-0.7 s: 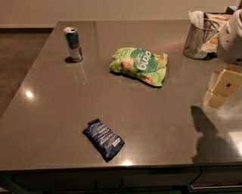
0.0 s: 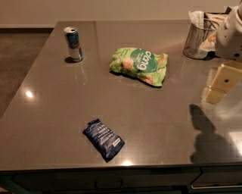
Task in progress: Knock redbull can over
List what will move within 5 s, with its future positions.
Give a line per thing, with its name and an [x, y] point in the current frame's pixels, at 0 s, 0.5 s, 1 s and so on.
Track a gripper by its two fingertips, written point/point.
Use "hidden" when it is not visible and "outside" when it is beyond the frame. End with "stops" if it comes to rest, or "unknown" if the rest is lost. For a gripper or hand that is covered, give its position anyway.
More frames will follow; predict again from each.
robot gripper with yellow fingers: [206, 106]/[201, 47] [187, 90]/[185, 39] [162, 77]/[168, 32] [136, 67]/[151, 27] [115, 58]/[136, 25] [97, 54]/[120, 26] [81, 53]/[105, 28] [67, 52]/[91, 29] [59, 49]/[84, 29] [57, 46]/[79, 29] [63, 41]/[73, 32]

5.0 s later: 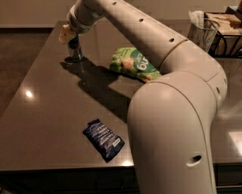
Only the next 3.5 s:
blue and silver Red Bull can: [74, 44] [78, 42] [83, 44] [88, 49] [95, 57] [101, 65] [104, 71] [100, 77]
robot gripper with yellow fingers: [63, 41]/[73, 32] [69, 37]/[78, 30] [74, 38]/[81, 31] [78, 43]/[85, 34] [84, 53]/[89, 42] [90, 64]/[94, 52] [93, 73]/[95, 61] [93, 83]/[95, 67]

